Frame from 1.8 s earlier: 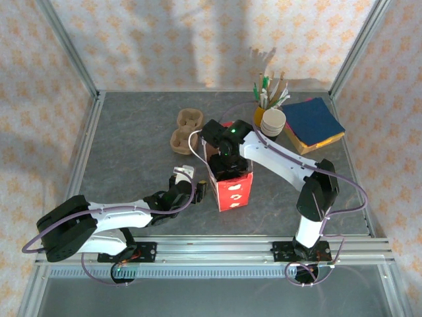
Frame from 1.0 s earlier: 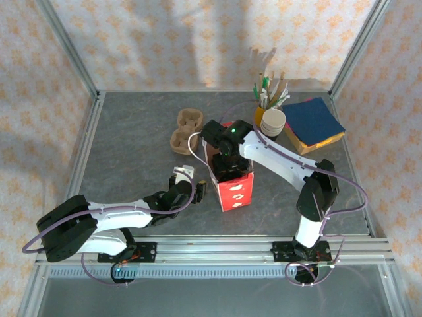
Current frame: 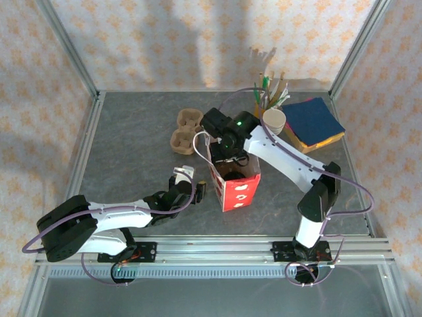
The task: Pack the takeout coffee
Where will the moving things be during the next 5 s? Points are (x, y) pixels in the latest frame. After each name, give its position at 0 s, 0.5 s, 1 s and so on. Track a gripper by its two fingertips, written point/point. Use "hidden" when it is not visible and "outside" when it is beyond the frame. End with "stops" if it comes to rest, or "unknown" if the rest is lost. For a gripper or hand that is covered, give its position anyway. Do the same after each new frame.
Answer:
robot's left gripper: (184, 177)/(202, 182) (184, 177)/(202, 182) (183, 175)/(202, 179) (182, 173)/(201, 177) (179, 168)/(199, 171) (168, 152)/(189, 149) (173, 133)/(192, 129) (172, 137)/(192, 132) (172, 141)/(190, 136) stops
robot's right gripper: (218, 160)/(233, 157) (219, 140)/(237, 138) (225, 117)/(243, 118) (227, 105)/(246, 106) (262, 85)/(280, 92) (265, 94)/(283, 99) (258, 91)/(275, 94) (257, 89)/(271, 91) (260, 87)/(272, 88) (260, 87)/(271, 89) (263, 89)/(269, 89)

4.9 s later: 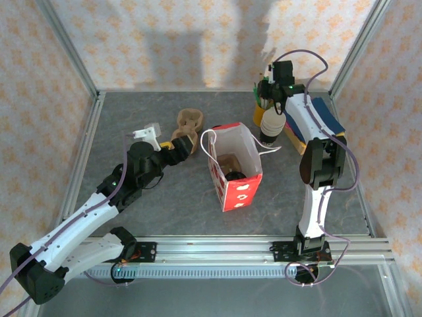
white wrapped straw: (264, 102) (265, 101) (266, 100) (269, 91) (270, 88) (269, 91) (262, 108) (252, 136) (241, 146) (230, 145) (234, 161)
robot's right gripper: (261, 89)/(270, 90) (268, 88)/(270, 89) (268, 86)/(271, 86) (272, 82)/(272, 82) (294, 56)/(294, 56) (296, 70)/(296, 70) (282, 93)/(282, 93) (275, 120)/(275, 120) (252, 129)/(252, 129) (236, 130)/(236, 130) (226, 129)/(236, 127)

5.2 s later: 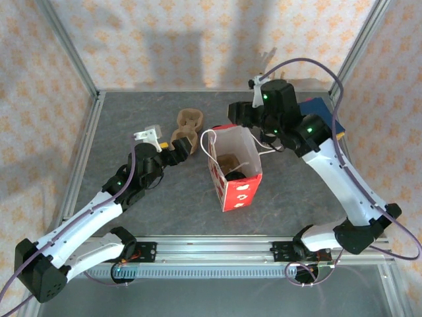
dark blue napkin: (312, 122) (312, 122) (312, 122) (312, 122) (311, 122) (311, 121) (311, 119) (313, 106) (317, 75) (286, 76) (245, 107)
robot's left gripper: (167, 144)/(186, 138) (165, 143)/(185, 138) (165, 144)/(187, 142) (174, 145)/(194, 150) (176, 147)/(196, 153) (172, 145)/(192, 150) (168, 143)/(189, 149) (168, 143)/(189, 149) (162, 141)/(184, 145) stops
robot's right gripper: (231, 109)/(246, 107) (282, 82)/(302, 90) (309, 102)/(327, 113) (302, 117)/(318, 126) (304, 120)/(320, 129) (305, 121)/(314, 127) (307, 118)/(311, 121) (309, 110)/(309, 110) (320, 79)/(320, 79) (288, 79)/(288, 79) (251, 111)/(252, 111)

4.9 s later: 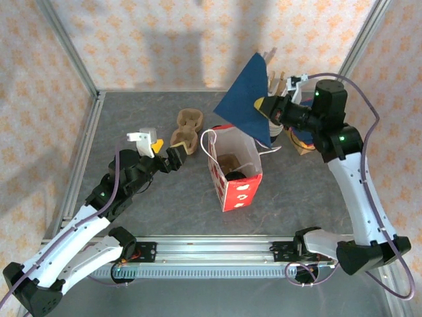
dark blue napkin: (248, 101) (234, 129) (229, 147) (229, 153) (231, 155) stops
robot's right gripper: (256, 104)/(256, 104) (240, 131)/(240, 131) (234, 149)/(234, 149) (230, 158)/(230, 158) (228, 158)/(232, 158) (222, 132)/(230, 133) (221, 146)/(227, 146) (256, 98)/(270, 102) (315, 92)/(330, 104) (308, 108)/(323, 120) (304, 118)/(319, 128)

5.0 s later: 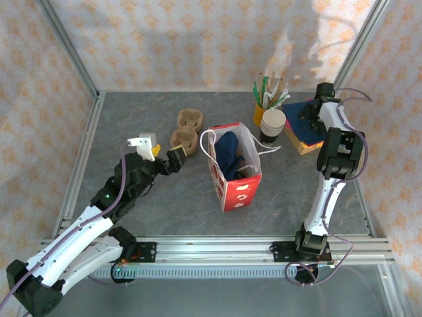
dark blue napkin: (311, 122) (311, 122) (310, 120) (309, 101) (308, 82) (282, 88) (234, 120) (226, 144) (233, 158) (234, 160) (234, 164)
robot's right gripper: (304, 118)/(319, 128) (306, 121)/(317, 129) (304, 120)/(309, 124) (306, 112)/(306, 112) (315, 83)/(315, 83) (281, 87)/(281, 87) (237, 126)/(237, 126) (229, 149)/(229, 149) (230, 166)/(231, 166) (223, 152)/(231, 153) (218, 157)/(225, 157)

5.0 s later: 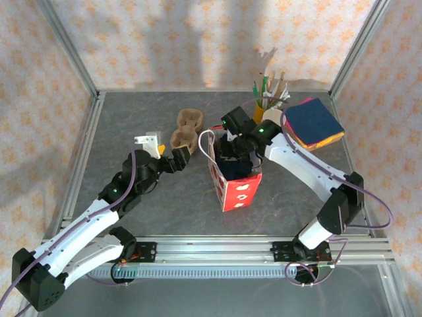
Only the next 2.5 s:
robot's left gripper: (164, 145)/(186, 146) (163, 145)/(185, 145) (143, 136)/(167, 131) (99, 140)/(125, 127) (98, 162)/(121, 149) (110, 156)/(133, 148)
robot's right gripper: (218, 156)/(225, 157) (213, 140)/(221, 141) (264, 98)/(285, 103) (299, 129)/(322, 142) (301, 145)/(322, 157) (285, 146)/(307, 151)

